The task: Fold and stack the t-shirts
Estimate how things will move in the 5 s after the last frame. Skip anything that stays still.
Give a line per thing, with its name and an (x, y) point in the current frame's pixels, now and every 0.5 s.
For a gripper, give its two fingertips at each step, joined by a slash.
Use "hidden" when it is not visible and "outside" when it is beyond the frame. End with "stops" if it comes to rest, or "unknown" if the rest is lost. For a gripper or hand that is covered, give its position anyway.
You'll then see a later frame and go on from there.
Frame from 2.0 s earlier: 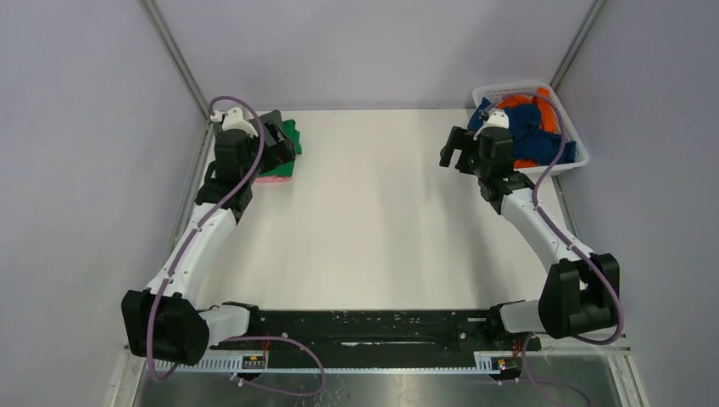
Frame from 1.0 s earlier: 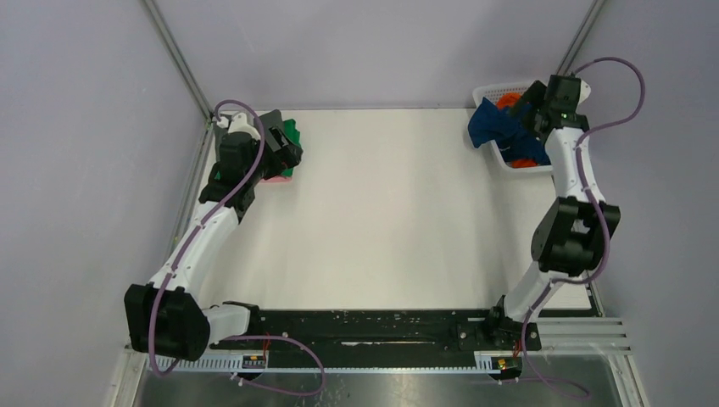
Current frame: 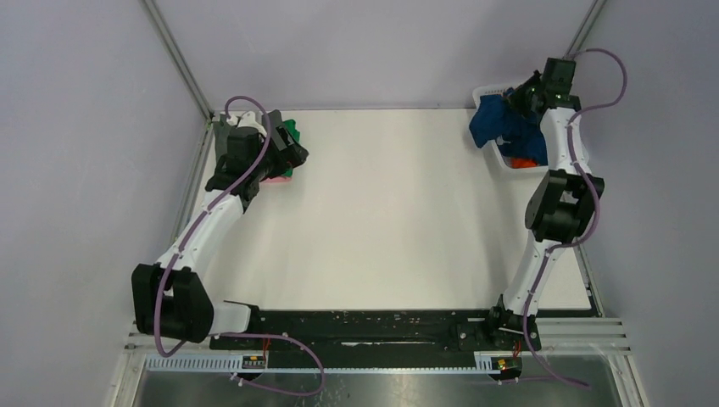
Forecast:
navy blue t-shirt: (510, 127) (417, 86) (360, 192) (388, 216) (388, 215) (389, 211) (399, 198) (393, 184) (392, 185) (401, 210) (395, 211)
robot's left gripper: (279, 164)/(306, 151) (273, 169)/(300, 156) (260, 196)/(288, 179) (298, 240)/(326, 230) (312, 276)/(333, 270) (335, 267)/(336, 267) (322, 198)/(323, 197) (245, 134)/(246, 133) (168, 140)/(169, 140) (266, 175)/(267, 174) (271, 193)/(272, 192)
robot's right gripper: (503, 99)/(503, 99) (428, 27)/(428, 27) (439, 159)/(458, 163) (449, 202)/(479, 209) (419, 247)/(445, 245) (435, 245)/(435, 245) (475, 178)/(475, 178) (548, 127)/(548, 127) (623, 100)/(623, 100) (496, 96)/(496, 96) (430, 150)/(461, 145)

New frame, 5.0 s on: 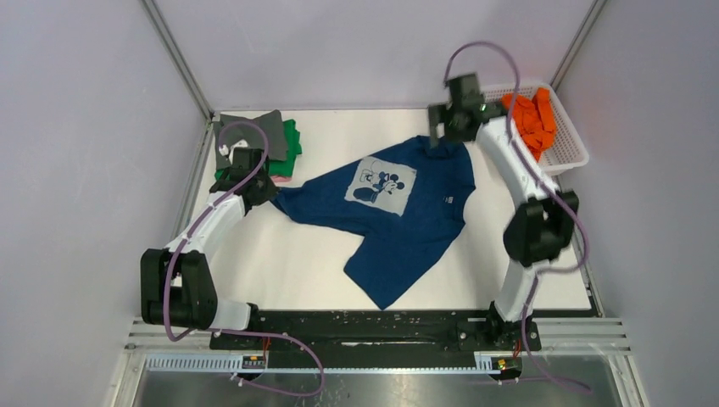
navy blue t-shirt: (395, 211) (395, 211) (395, 208) (384, 192) (355, 172) (367, 204) (380, 238) (370, 236) (369, 233) (374, 232) (383, 233)
robot's left gripper: (271, 192)/(272, 192) (273, 196)/(274, 195) (272, 197)/(273, 197) (275, 196)/(275, 195) (250, 141)/(250, 141) (195, 157)/(196, 157) (241, 120)/(242, 119) (275, 150)/(296, 135) (280, 141)/(304, 124) (322, 195)/(346, 182) (338, 208)/(361, 194)
robot's right gripper: (434, 143)/(466, 139) (368, 293)/(386, 269) (378, 285)/(380, 282) (431, 216)/(431, 216) (504, 134)/(504, 134) (618, 129)/(618, 129) (533, 90)/(533, 90) (415, 130)/(428, 119) (403, 151)/(432, 145) (401, 206)/(427, 211) (424, 198)/(447, 211)

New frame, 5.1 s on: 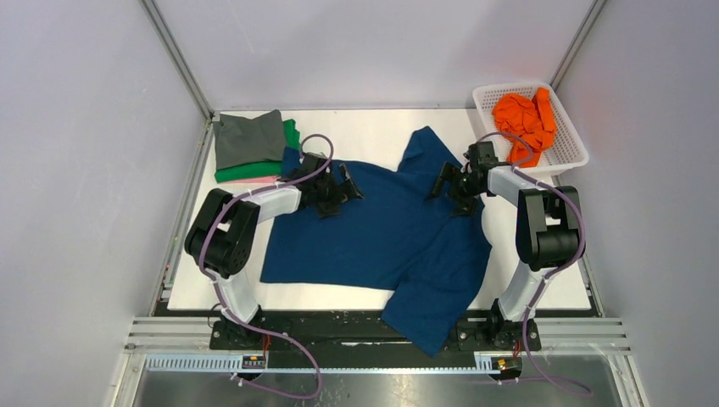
navy blue t-shirt: (386, 234) (399, 242) (399, 242) (398, 241) (397, 239) (396, 237) (393, 219) (393, 201) stops
robot's left gripper: (340, 212)/(364, 198) (346, 236)/(371, 224) (328, 207)/(352, 192) (321, 209)/(345, 193) (322, 199)/(346, 183) (331, 194)/(355, 180) (335, 166)/(357, 150) (327, 157)/(351, 144) (274, 225)/(302, 208) (276, 257)/(288, 247) (285, 249)/(286, 248)
robot's right gripper: (428, 200)/(451, 213) (443, 196)/(468, 210) (406, 144)/(426, 161) (397, 135)/(414, 153) (380, 136)/(405, 145) (418, 193)/(445, 203) (418, 164)/(441, 177) (429, 141)/(455, 151) (447, 188)/(475, 201) (448, 240)/(478, 249) (453, 247)/(484, 255)

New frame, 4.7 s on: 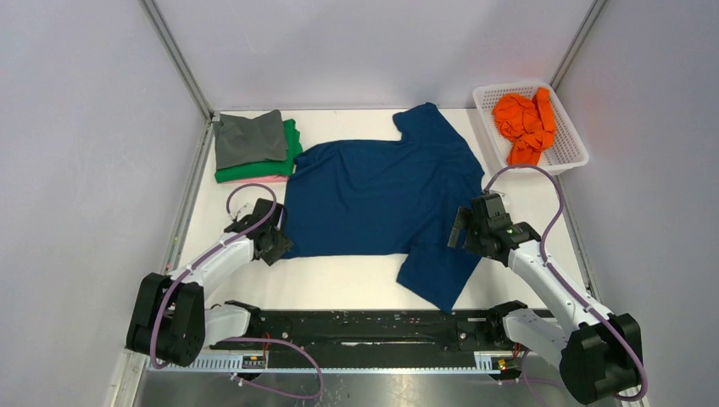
navy blue t-shirt: (393, 201) (393, 201) (393, 201) (392, 203) (390, 206) (390, 203) (391, 194) (391, 191) (391, 191) (400, 214) (402, 235)
robot's left gripper: (279, 256)/(286, 249) (285, 250)/(286, 250) (284, 254)/(284, 254) (281, 257)/(281, 256) (277, 270)/(278, 269) (286, 222)/(286, 221) (283, 199)/(284, 199) (272, 209)/(292, 187) (293, 215)/(315, 194) (297, 229)/(319, 209) (296, 273)/(319, 251)
robot's right gripper: (451, 242)/(483, 251) (443, 262)/(473, 266) (428, 296)/(450, 293) (441, 300)/(441, 300) (449, 308)/(449, 308) (434, 239)/(434, 239) (438, 191)/(438, 191) (434, 164)/(462, 169) (412, 197)/(440, 205) (426, 242)/(454, 251) (437, 268)/(467, 277)

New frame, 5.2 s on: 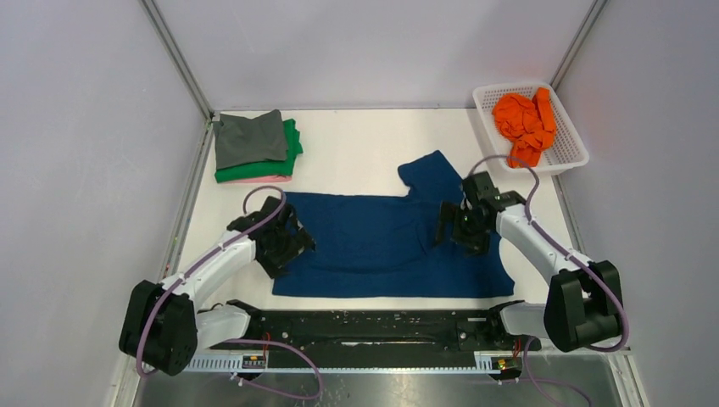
navy blue t-shirt: (400, 241) (400, 241) (400, 241) (400, 241) (400, 242) (400, 243) (399, 247) (395, 257) stops
robot's left gripper: (287, 271)/(313, 250) (278, 197)/(300, 182) (282, 200)/(295, 192) (288, 201)/(289, 201) (287, 200)/(288, 200) (287, 200)/(288, 199) (288, 210)/(288, 209) (281, 226)/(282, 226) (269, 246)/(283, 238) (283, 229)/(311, 213) (291, 241)/(320, 227)
robot's right gripper: (433, 244)/(462, 252) (409, 144)/(434, 154) (407, 130)/(431, 141) (411, 154)/(436, 163) (427, 170)/(435, 171) (430, 171)/(430, 171) (438, 191)/(438, 191) (450, 223)/(450, 223) (445, 270)/(464, 268) (417, 249)/(446, 253) (447, 267)/(480, 274)

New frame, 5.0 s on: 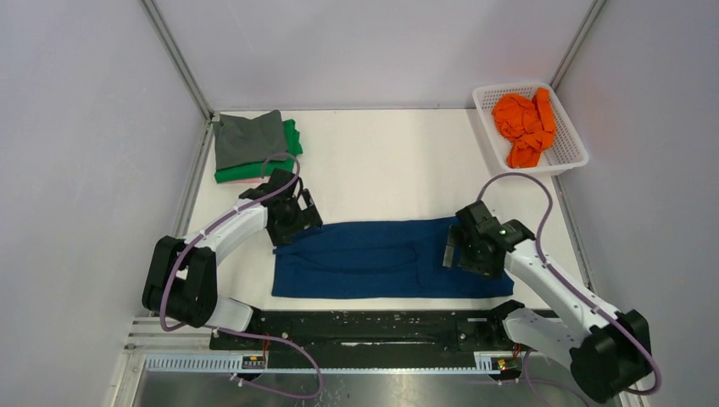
navy blue t-shirt: (393, 260) (393, 259) (378, 227) (368, 225) (367, 225) (368, 220) (374, 192) stops
robot's left gripper: (292, 241)/(320, 227) (309, 242)/(336, 229) (329, 252)/(354, 235) (357, 269)/(386, 258) (311, 243)/(338, 229) (297, 250)/(324, 235) (308, 258)/(334, 246) (334, 267)/(349, 263) (348, 268)/(348, 268) (345, 285)/(346, 285) (351, 268)/(352, 268)
robot's right gripper: (448, 266)/(481, 274) (432, 250)/(461, 261) (397, 172)/(422, 182) (360, 150)/(382, 159) (361, 200)/(389, 196) (361, 233)/(390, 229) (369, 182)/(396, 182) (390, 212)/(418, 213) (399, 264)/(416, 267) (415, 285)/(415, 285) (411, 274)/(411, 274)

